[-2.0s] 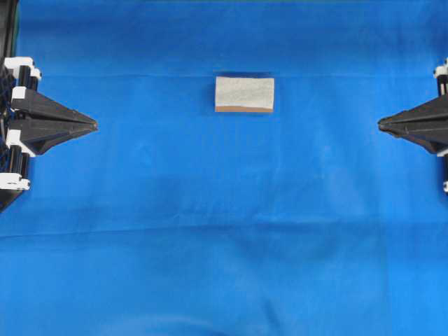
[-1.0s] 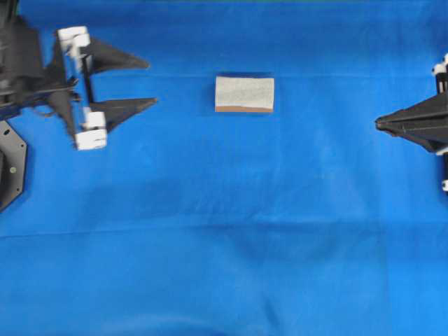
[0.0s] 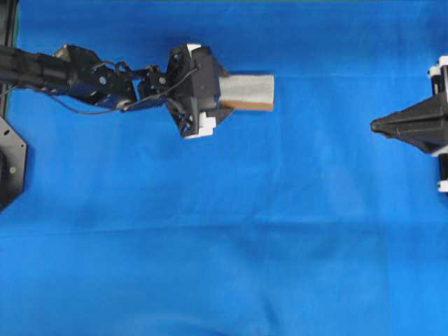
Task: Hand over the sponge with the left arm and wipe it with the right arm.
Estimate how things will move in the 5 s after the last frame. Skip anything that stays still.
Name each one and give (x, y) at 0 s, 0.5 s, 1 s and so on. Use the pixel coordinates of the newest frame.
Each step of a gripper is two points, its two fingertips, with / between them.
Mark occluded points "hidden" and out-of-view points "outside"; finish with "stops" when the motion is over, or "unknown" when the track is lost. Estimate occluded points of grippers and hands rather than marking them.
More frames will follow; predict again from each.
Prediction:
grey and orange sponge: (244, 94) (245, 94) (244, 101) (241, 132) (239, 148) (239, 144) (238, 144) (238, 143) (239, 142) (247, 141) (249, 154)
robot's left gripper: (229, 73)/(234, 117) (229, 72)/(235, 115) (226, 88)/(228, 104) (225, 127)/(226, 147) (224, 136)/(224, 154) (224, 132)/(224, 150) (225, 132)/(225, 150) (225, 133)/(225, 148) (227, 119)/(227, 153) (170, 98)/(169, 155) (154, 94)/(153, 153)
robot's right gripper: (379, 134)/(378, 118) (376, 135)/(375, 119) (374, 134)/(373, 118) (369, 125)/(368, 110) (350, 126)/(349, 111) (280, 166)/(280, 112) (246, 165)/(251, 118) (245, 159)/(246, 132) (247, 153)/(249, 130) (261, 153)/(262, 130) (259, 162)/(260, 141)

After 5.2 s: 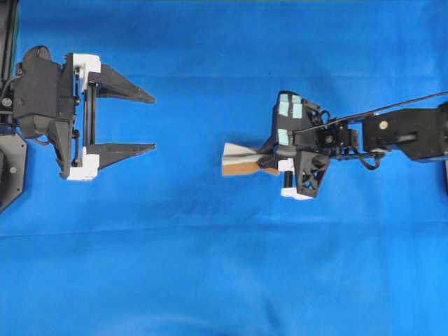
grey and orange sponge: (249, 160) (252, 129) (251, 117) (248, 172) (251, 141) (251, 116) (244, 167) (244, 181) (245, 146) stops
robot's right gripper: (259, 169)/(260, 150) (259, 148)/(262, 129) (261, 119)/(266, 101) (260, 193)/(260, 173) (259, 177)/(260, 158) (261, 112)/(265, 94) (257, 189)/(257, 170) (256, 199)/(256, 179) (255, 144)/(258, 125) (253, 150)/(255, 131) (251, 166)/(256, 125)

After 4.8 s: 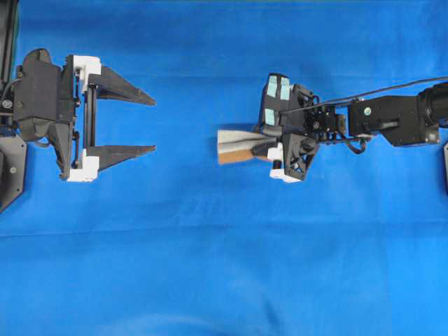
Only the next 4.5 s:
robot's left gripper: (154, 96)/(153, 154) (154, 96)/(153, 155) (154, 96)/(153, 155) (146, 93)/(146, 152) (92, 84)/(89, 148) (60, 102)/(56, 161) (61, 108)/(58, 164) stops
robot's right gripper: (252, 161)/(256, 126) (253, 166)/(257, 122) (271, 153)/(275, 102) (284, 150)/(287, 98) (363, 137)/(367, 79) (403, 147)/(406, 94) (400, 153)/(402, 102) stops

